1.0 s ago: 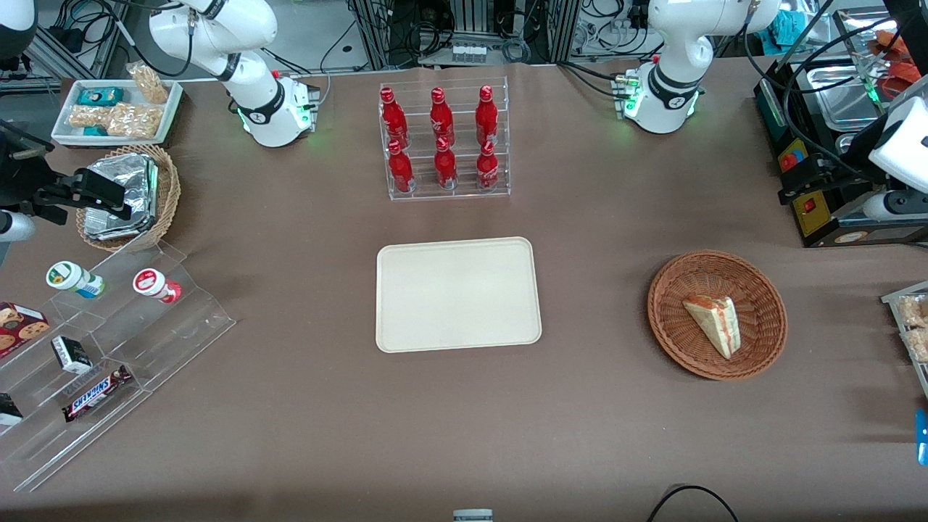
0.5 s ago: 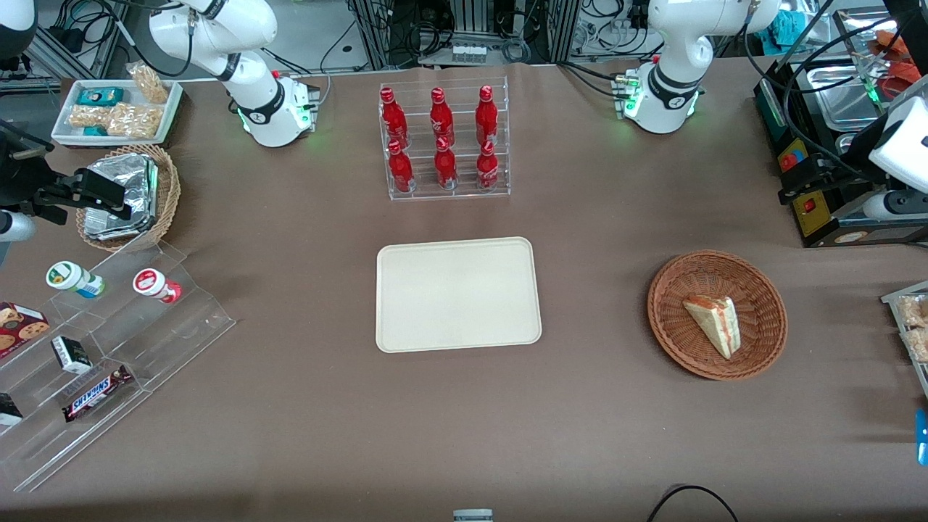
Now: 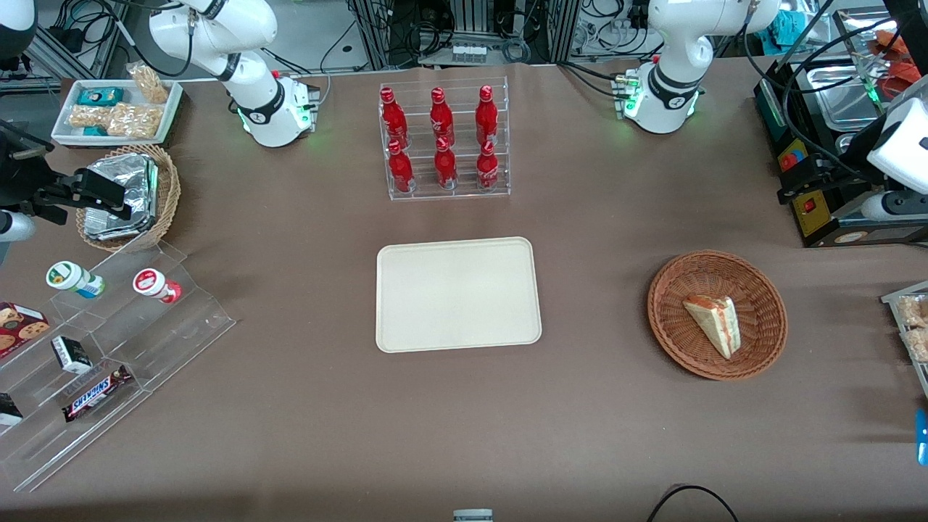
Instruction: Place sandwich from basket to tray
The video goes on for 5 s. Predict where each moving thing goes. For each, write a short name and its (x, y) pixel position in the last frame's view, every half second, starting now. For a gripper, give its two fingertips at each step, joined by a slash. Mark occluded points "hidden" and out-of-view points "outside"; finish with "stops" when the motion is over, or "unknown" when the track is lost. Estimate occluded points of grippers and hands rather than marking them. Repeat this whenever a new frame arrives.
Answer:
triangular sandwich: (715, 323) (715, 323) (715, 323) (715, 323) (714, 324) (709, 327) (653, 312) (551, 309) (486, 301) (466, 295) (465, 293)
gripper: (782, 199)/(841, 196) (769, 209)/(824, 205) (724, 271)/(770, 267) (715, 300)/(750, 283) (704, 320)/(730, 297) (705, 320)/(714, 311) (663, 297)/(669, 295) (545, 282)/(551, 281) (472, 272)/(478, 271) (462, 274)/(467, 272) (448, 272)/(480, 265)

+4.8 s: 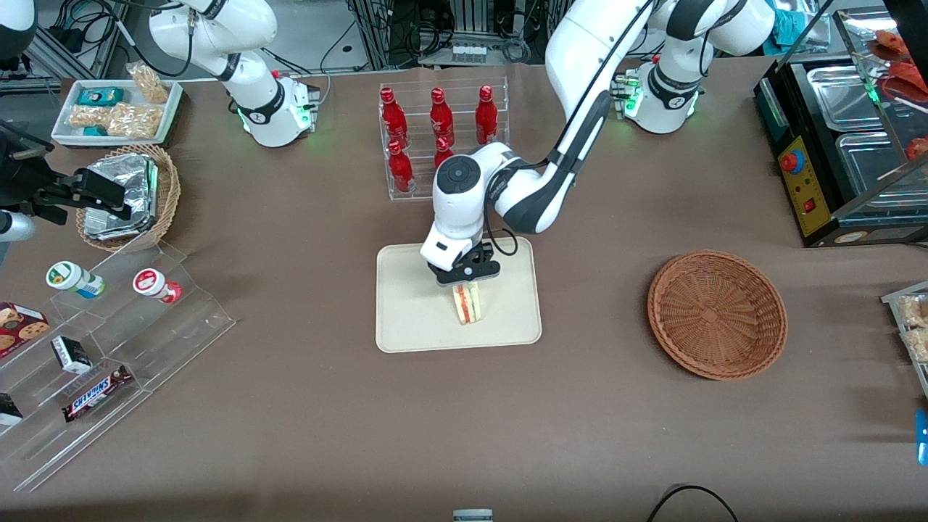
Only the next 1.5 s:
gripper: (450, 277)/(470, 273) (485, 261)/(528, 247) (571, 284)/(615, 270) (654, 255)/(703, 248)

